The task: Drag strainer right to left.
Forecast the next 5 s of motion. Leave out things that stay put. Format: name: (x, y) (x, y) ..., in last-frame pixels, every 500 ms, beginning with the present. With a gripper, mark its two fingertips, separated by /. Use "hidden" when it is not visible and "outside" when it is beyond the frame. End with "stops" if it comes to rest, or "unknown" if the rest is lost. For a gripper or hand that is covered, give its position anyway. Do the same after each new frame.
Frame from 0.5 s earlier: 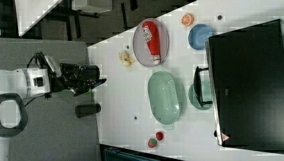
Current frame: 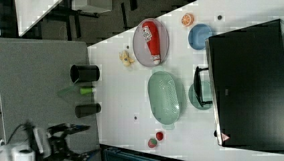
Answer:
green oval strainer: (164, 97) (164, 97) (164, 97) (164, 97) (164, 97) (161, 97) (156, 98) (151, 98) (142, 99) (134, 99) (126, 99)
black robot gripper: (90, 127)/(100, 150) (114, 113)/(122, 134) (138, 99)/(144, 118) (160, 87)/(164, 105) (167, 88)/(169, 106) (166, 90)/(168, 107) (158, 91)/(160, 107) (151, 92)/(152, 108) (142, 92)/(144, 107) (134, 92)/(135, 107) (127, 93)/(128, 107)

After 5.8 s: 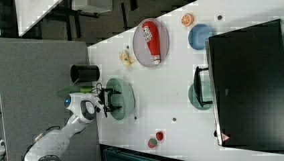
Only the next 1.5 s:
black robot gripper: (121, 93)/(122, 107) (117, 93)/(118, 107) (103, 89)/(106, 101) (95, 86)/(99, 98)

